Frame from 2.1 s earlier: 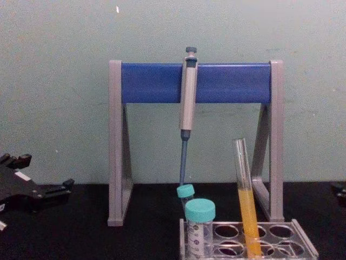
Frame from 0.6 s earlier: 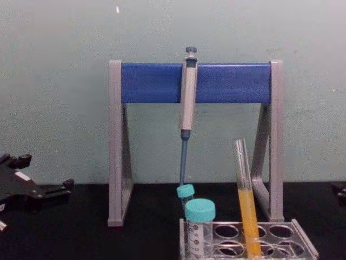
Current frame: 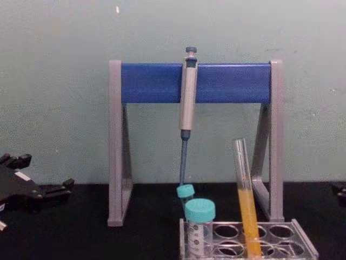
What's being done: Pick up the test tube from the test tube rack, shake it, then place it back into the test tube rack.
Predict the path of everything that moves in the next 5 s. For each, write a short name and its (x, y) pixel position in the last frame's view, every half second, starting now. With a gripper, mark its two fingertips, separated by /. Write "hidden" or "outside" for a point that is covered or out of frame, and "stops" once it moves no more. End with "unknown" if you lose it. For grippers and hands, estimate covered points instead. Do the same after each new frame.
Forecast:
robot's right gripper: (336, 187)/outside (336, 186)/outside (325, 181)/outside (296, 183)/(329, 163) (258, 199)/(289, 179) (235, 203)/(265, 183) (224, 203)/(255, 183) (222, 204)/(253, 184) (227, 199)/(248, 186) (236, 195)/(243, 190) (236, 192)/(243, 187)

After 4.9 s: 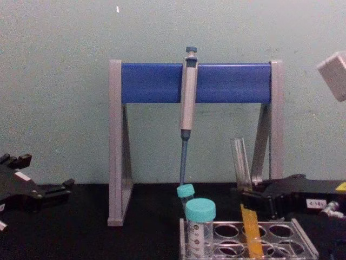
glass test tube with orange liquid: (248, 202) (255, 192) (256, 171) (254, 140) (251, 110) (271, 114) (256, 135) (236, 112) (254, 112) (278, 121) (255, 122)
robot's right gripper: (236, 194)/(243, 190) (242, 184)/(250, 179) (249, 156)/(257, 153) (249, 108)/(257, 104) (240, 100)/(248, 97) (259, 103)/(267, 100) (245, 125)/(253, 121) (226, 101)/(234, 98) (243, 101)/(252, 99) (266, 111)/(275, 108) (244, 129)/(252, 125)

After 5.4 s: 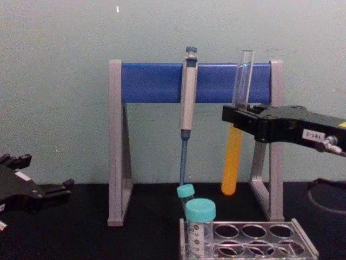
glass test tube with orange liquid: (237, 123) (249, 123) (266, 126) (272, 139) (232, 128) (243, 123) (245, 125) (249, 128) (254, 133) (259, 138) (262, 146)
robot's right gripper: (227, 112)/(235, 109) (240, 110)/(249, 107) (256, 111)/(265, 109) (261, 129)/(269, 125) (221, 117)/(230, 114) (234, 113)/(242, 111) (237, 115)/(246, 112) (237, 115)/(245, 113) (239, 115)/(247, 112) (250, 120)/(259, 116) (251, 136)/(260, 132)

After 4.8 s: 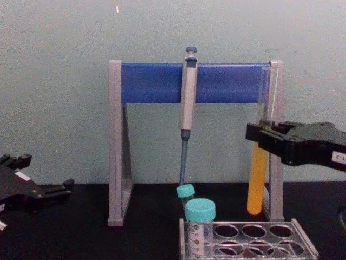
glass test tube with orange liquid: (262, 141) (262, 153) (261, 164) (261, 177) (260, 190) (259, 204) (259, 204) (249, 204) (245, 204) stops
robot's right gripper: (251, 130)/(260, 127) (251, 144)/(260, 141) (250, 153)/(258, 150) (250, 170)/(259, 166) (249, 188)/(258, 183) (249, 197)/(258, 193) (249, 199)/(258, 194) (242, 202)/(262, 191) (234, 206)/(270, 187) (268, 188)/(307, 170) (335, 210)/outside

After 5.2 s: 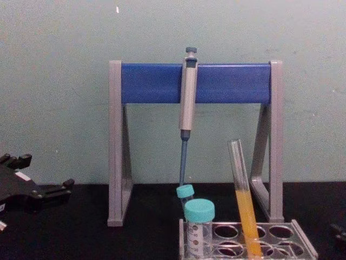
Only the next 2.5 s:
robot's right gripper: (334, 229)/outside (323, 246)/outside stops

